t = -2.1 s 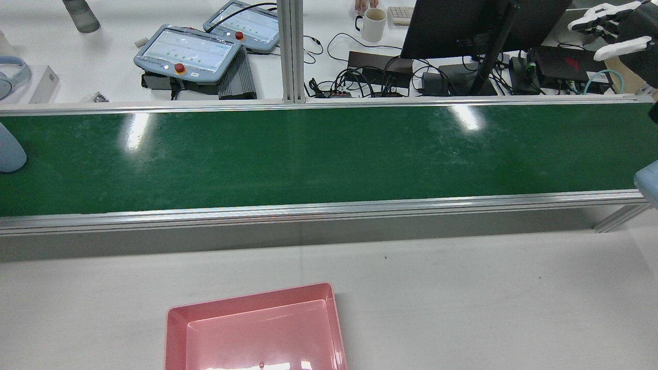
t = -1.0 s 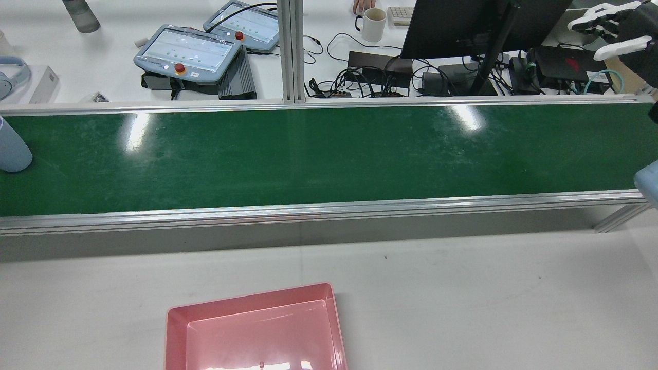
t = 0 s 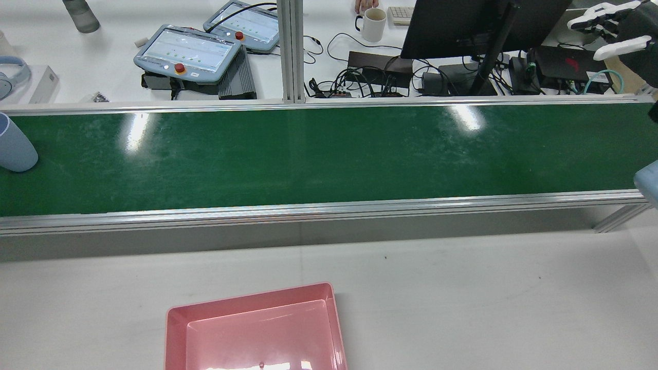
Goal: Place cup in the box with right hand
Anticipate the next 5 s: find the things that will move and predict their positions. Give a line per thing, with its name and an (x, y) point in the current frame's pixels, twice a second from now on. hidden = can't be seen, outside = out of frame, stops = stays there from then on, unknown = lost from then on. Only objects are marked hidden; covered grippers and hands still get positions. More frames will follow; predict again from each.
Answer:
light blue plastic cup: (12, 143) (14, 143) (17, 142) (18, 142) (19, 142) (21, 142) (24, 141) (26, 141) (28, 141) stops

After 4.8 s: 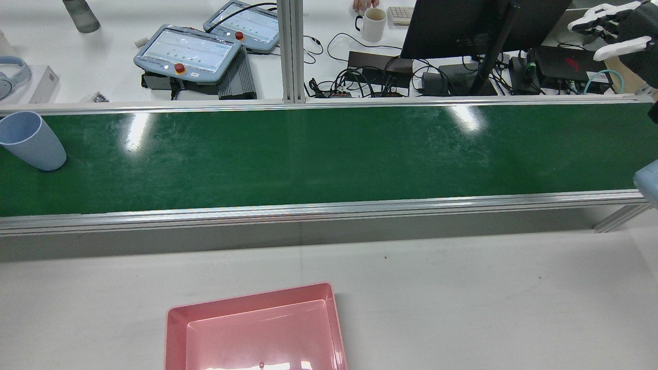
light blue plastic cup: (32, 141) (34, 141) (37, 140) (40, 140) (43, 140) (46, 140) (49, 140) (52, 140) (55, 140) (58, 140) (61, 140)

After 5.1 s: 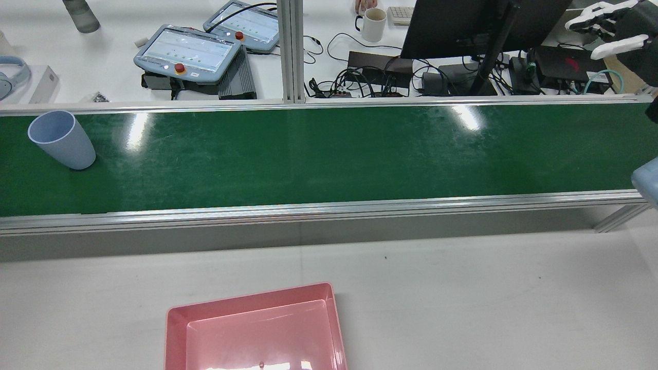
light blue plastic cup: (62, 140) (65, 139) (68, 139) (71, 139) (74, 139) (77, 139) (80, 139) (83, 139) (87, 139) (90, 138) (92, 138)

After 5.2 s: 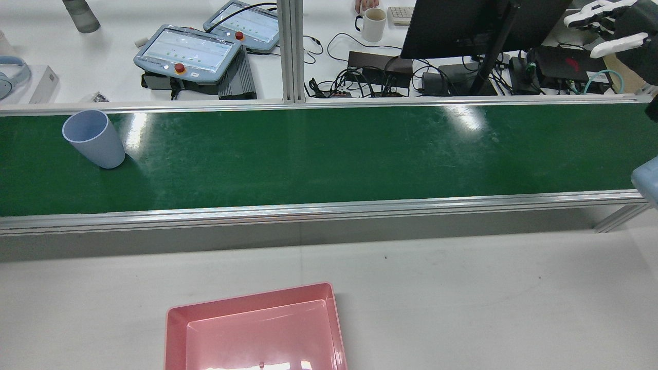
light blue plastic cup: (94, 138) (97, 138) (100, 138) (103, 138) (106, 138) (108, 138) (111, 138) (113, 138) (116, 137) (119, 137) (122, 137)

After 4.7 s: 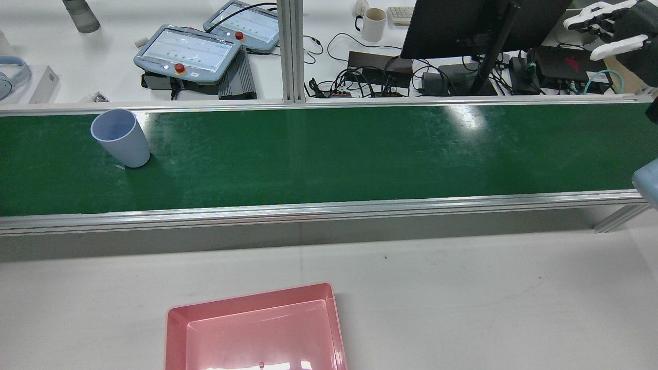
light blue plastic cup: (120, 137) (124, 137) (127, 137) (130, 137) (133, 137) (136, 137) (139, 137) (142, 137) (145, 137) (149, 137) (152, 137)

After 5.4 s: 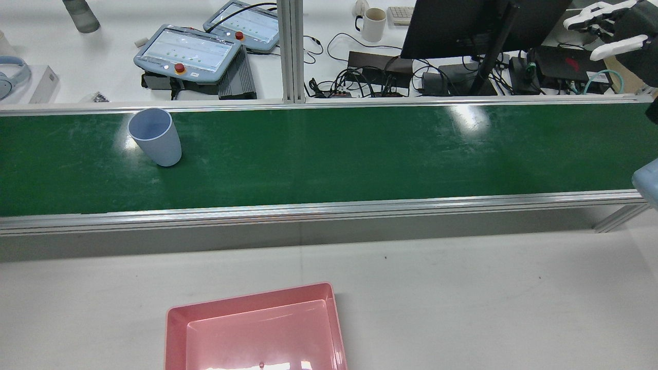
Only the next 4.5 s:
light blue plastic cup: (155, 137) (158, 136) (161, 136) (164, 136) (168, 136) (171, 136) (174, 136) (177, 136) (180, 136) (182, 136)

